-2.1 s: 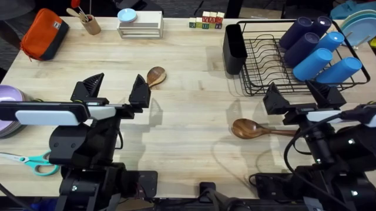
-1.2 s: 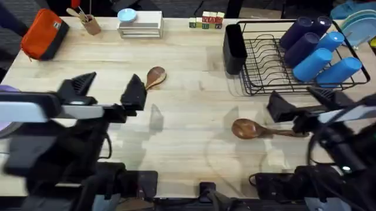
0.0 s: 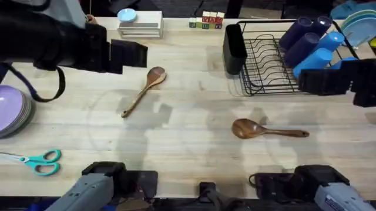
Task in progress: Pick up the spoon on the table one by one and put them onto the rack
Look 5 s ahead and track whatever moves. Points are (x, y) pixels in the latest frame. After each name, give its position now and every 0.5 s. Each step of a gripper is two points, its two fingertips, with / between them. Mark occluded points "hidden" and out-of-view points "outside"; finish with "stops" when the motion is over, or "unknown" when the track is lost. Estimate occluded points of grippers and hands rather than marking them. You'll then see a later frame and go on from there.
light wooden spoon: (146, 90) (146, 90) (146, 90) (146, 90) (146, 90) (146, 90) (146, 90) (145, 89) (142, 87) (146, 84) (156, 75)
robot's left gripper: (100, 53)/(138, 57) (104, 45)/(140, 53) (118, 56)/(146, 67) (125, 67)/(150, 77) (131, 75)/(153, 85) (134, 83)/(154, 91) (134, 83)/(154, 91) (138, 83)/(150, 88) (145, 84)/(145, 84) (146, 83)/(146, 83) (157, 75)/(157, 75)

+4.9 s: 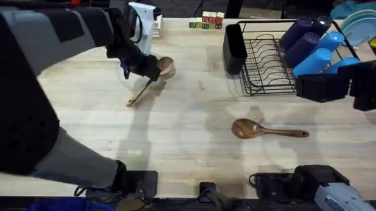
light wooden spoon: (152, 80) (170, 56) (194, 29) (220, 10) (239, 4) (246, 7) (246, 16) (243, 25) (240, 26) (237, 25) (237, 25)
robot's left gripper: (154, 77)/(154, 77) (171, 63)/(171, 63) (196, 21)/(196, 21) outside outside outside (255, 5)/(255, 5) (244, 25)/(244, 25) (233, 26)/(250, 30) (226, 17)/(250, 22) (174, 29)/(202, 31)

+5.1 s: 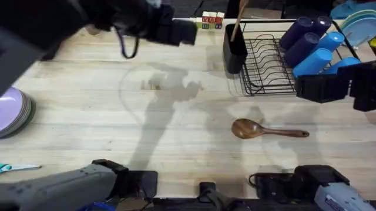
robot's left gripper: (154, 35)/(185, 39) (119, 51)/(155, 60) (112, 51)/(149, 61) (112, 51)/(149, 61) (112, 51)/(149, 61) (112, 51)/(149, 61) (112, 51)/(149, 61) (112, 51)/(149, 61) (112, 50)/(149, 60) (112, 49)/(149, 59) (113, 47)/(150, 57)
robot's right gripper: (298, 78)/(337, 72) (298, 78)/(337, 72) (291, 90)/(327, 79) (298, 112)/(323, 79) (313, 120)/(337, 84) (312, 122)/(334, 86) (303, 131)/(319, 98) (283, 131)/(295, 104) (270, 133)/(278, 110) (274, 134)/(282, 110) (280, 136)/(287, 111)

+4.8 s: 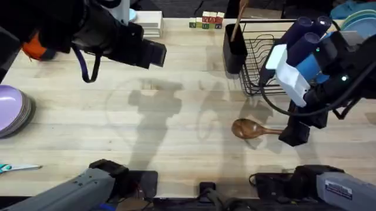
dark wooden spoon: (267, 130) (267, 130) (267, 130) (267, 130) (267, 130) (267, 130) (267, 130) (269, 133) (262, 109) (254, 84) (249, 56)
robot's right gripper: (279, 134)/(287, 110) (281, 146)/(280, 119) (274, 141)/(272, 114) (270, 146)/(268, 120) (268, 147)/(266, 121) (266, 135)/(266, 128) (266, 131)/(266, 131) (267, 134)/(267, 134) (260, 125)/(260, 125) (254, 107)/(254, 107) (249, 59)/(249, 59)

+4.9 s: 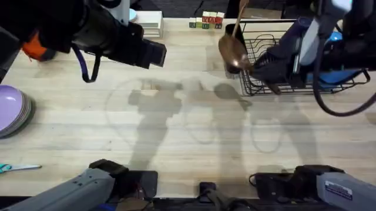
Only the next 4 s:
dark wooden spoon: (248, 64) (251, 24) (242, 15) (236, 16) (232, 25) (228, 27) stops
robot's right gripper: (250, 69)/(250, 69) (250, 19)/(250, 19) (237, 3)/(238, 2) (233, 8)/(233, 8) (231, 27)/(231, 27) (230, 36)/(235, 31) (225, 39)/(242, 22) (243, 12)/outside outside

